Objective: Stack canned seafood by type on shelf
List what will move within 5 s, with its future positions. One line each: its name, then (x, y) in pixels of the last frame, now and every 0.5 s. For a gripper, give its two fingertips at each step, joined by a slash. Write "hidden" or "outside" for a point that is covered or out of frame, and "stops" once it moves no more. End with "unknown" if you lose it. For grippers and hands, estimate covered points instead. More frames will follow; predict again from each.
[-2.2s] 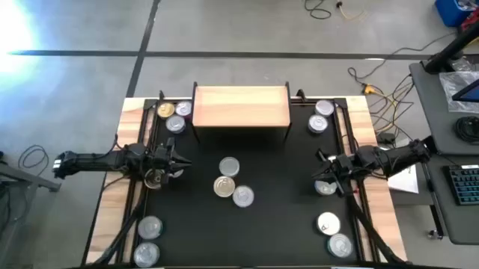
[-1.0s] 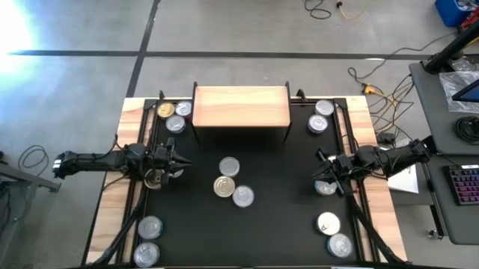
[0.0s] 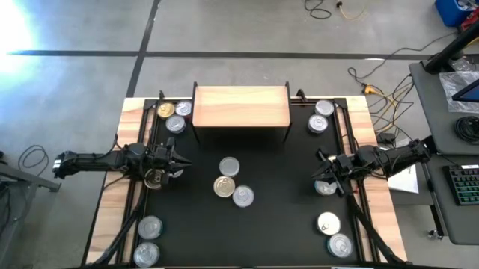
left gripper: (192, 162)/(192, 164) (192, 162)/(192, 164) (192, 162)/(192, 164) (189, 148)/(189, 151) (185, 142)/(185, 145) (185, 140)/(185, 143) (196, 150)/(196, 158) (209, 164)/(210, 178) (213, 182)/(215, 199) (217, 200)/(221, 220) (220, 210)/(225, 232)
right gripper: (311, 176)/(317, 153) (322, 167)/(323, 145) (333, 158)/(329, 138) (325, 155)/(322, 141) (291, 173)/(298, 156) (275, 198)/(277, 178) (272, 204)/(273, 183) (270, 204)/(272, 184) (263, 206)/(264, 185) (255, 208)/(256, 187) (249, 208)/(249, 187)

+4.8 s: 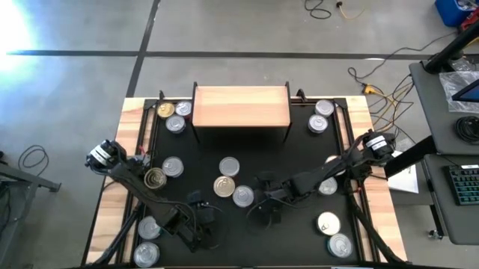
silver-lid can with red label: (243, 197) (243, 197) (242, 197) (238, 197) (238, 197) (235, 198) (233, 205) (233, 208) (239, 206) (239, 202) (247, 159)
gold-lid can: (224, 187) (223, 187) (223, 187) (220, 185) (219, 185) (218, 184) (217, 183) (218, 183) (220, 178) stops
left gripper: (219, 210)/(225, 232) (219, 210)/(224, 231) (218, 209)/(223, 230) (218, 206)/(223, 227) (217, 204)/(223, 225) (214, 198)/(225, 217) (212, 195)/(225, 212) (211, 194)/(226, 210) (217, 189)/(231, 205) (213, 184)/(228, 202) (199, 173)/(210, 194)
right gripper: (251, 208)/(252, 188) (246, 208)/(246, 186) (241, 208)/(239, 184) (239, 207)/(234, 183) (238, 207)/(233, 183) (236, 209)/(230, 187) (235, 216)/(228, 194) (236, 219)/(229, 196) (239, 218)/(234, 196) (240, 213)/(234, 192) (245, 170)/(242, 149)

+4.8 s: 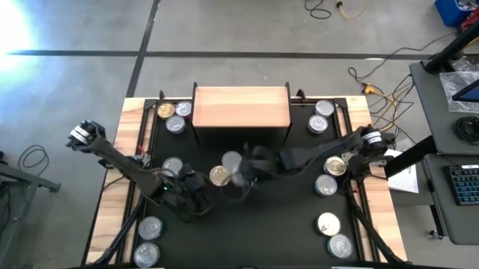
silver-lid can with red label: (242, 177) (256, 124) (262, 105) (265, 100) (262, 109) (258, 107) (250, 107) (248, 108) (247, 111) (245, 114) (241, 117)
left gripper: (203, 176)/(214, 197) (191, 167)/(201, 188) (196, 176)/(197, 197) (199, 182)/(196, 203) (207, 176)/(207, 195) (194, 132)/(201, 149) (200, 103)/(209, 116) (214, 93)/(221, 103) (220, 90)/(226, 101) (214, 94)/(219, 108) (214, 98)/(220, 111)
right gripper: (242, 188)/(237, 167) (251, 134)/(254, 114) (255, 115)/(260, 95) (257, 110)/(263, 90) (255, 118)/(263, 99) (253, 117)/(257, 97) (247, 116)/(248, 96) (247, 118)/(245, 98) (247, 120)/(244, 100) (246, 124)/(242, 104) (243, 127)/(238, 107)

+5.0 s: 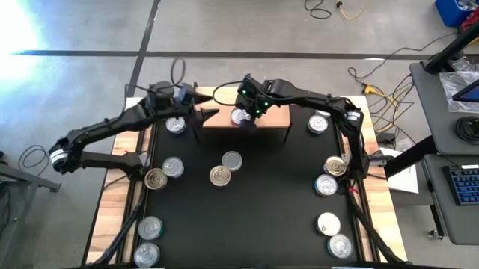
silver-lid can with red label: (241, 117) (236, 117) (237, 117) (239, 112) (237, 111) (237, 111) (240, 109) (249, 104) (259, 99) (261, 97) (262, 96)
left gripper: (214, 98)/(220, 111) (221, 95)/(228, 108) (228, 97)/(234, 110) (228, 93)/(237, 107) (228, 93)/(237, 107) (218, 81)/(228, 95) (210, 74)/(221, 87) (205, 74)/(216, 87) (200, 74)/(211, 87) (198, 76)/(209, 88) (196, 77)/(208, 89)
right gripper: (243, 127)/(238, 107) (239, 126)/(234, 106) (239, 126)/(234, 106) (241, 123)/(236, 102) (249, 125)/(243, 101) (245, 116)/(245, 95) (244, 111)/(249, 91) (248, 109)/(255, 90) (251, 108)/(261, 89) (248, 105)/(261, 87) (250, 99)/(264, 85)

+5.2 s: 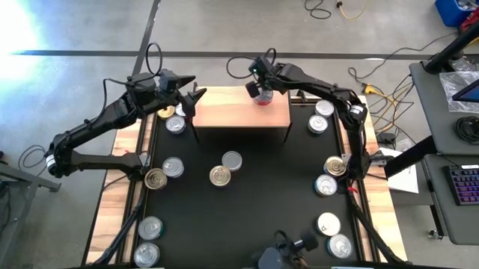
silver-lid can with red label: (263, 96) (263, 96) (268, 98) (270, 98) (273, 98) (274, 95) stops
left gripper: (196, 77)/(207, 89) (196, 77)/(207, 89) (196, 76)/(208, 88) (196, 76)/(208, 88) (195, 79)/(207, 92) (192, 84)/(203, 97) (189, 89)/(200, 101) (191, 105)/(202, 118) (196, 123)/(206, 138) (178, 121)/(183, 137) (169, 106)/(169, 125)
right gripper: (253, 96)/(267, 84) (251, 95)/(266, 84) (256, 98)/(272, 86) (255, 99)/(272, 86) (258, 99)/(274, 85) (262, 98)/(278, 84) (266, 98)/(282, 83) (270, 102)/(285, 84) (274, 108)/(288, 84) (273, 140)/(279, 124) (276, 158)/(284, 144)

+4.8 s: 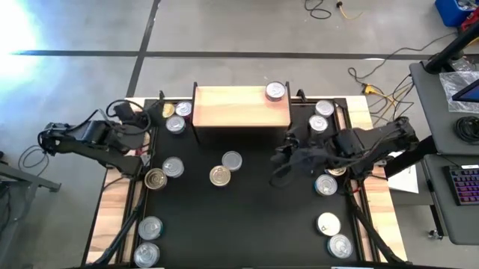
silver-lid can with blue label: (176, 125) (176, 125) (176, 125) (176, 125) (174, 128) (168, 138) (163, 144) (163, 145) (162, 152) (159, 161) (159, 161)
silver-lid can with crimson label: (184, 110) (184, 110) (184, 110) (184, 110) (184, 112) (184, 115) (183, 117) (179, 123) (173, 134) (168, 144) (167, 145)
left gripper: (163, 107)/(165, 124) (178, 105)/(174, 126) (179, 106)/(175, 125) (180, 107)/(176, 125) (182, 110)/(172, 132) (179, 117)/(163, 141) (178, 115)/(161, 137) (180, 113)/(163, 135) (179, 125)/(156, 147) (175, 137)/(150, 161) (177, 123)/(151, 147)
right gripper: (272, 161)/(278, 148) (283, 152)/(291, 137) (291, 139)/(298, 122) (297, 131)/(302, 111) (294, 133)/(299, 112) (293, 134)/(298, 112) (291, 132)/(296, 111) stops

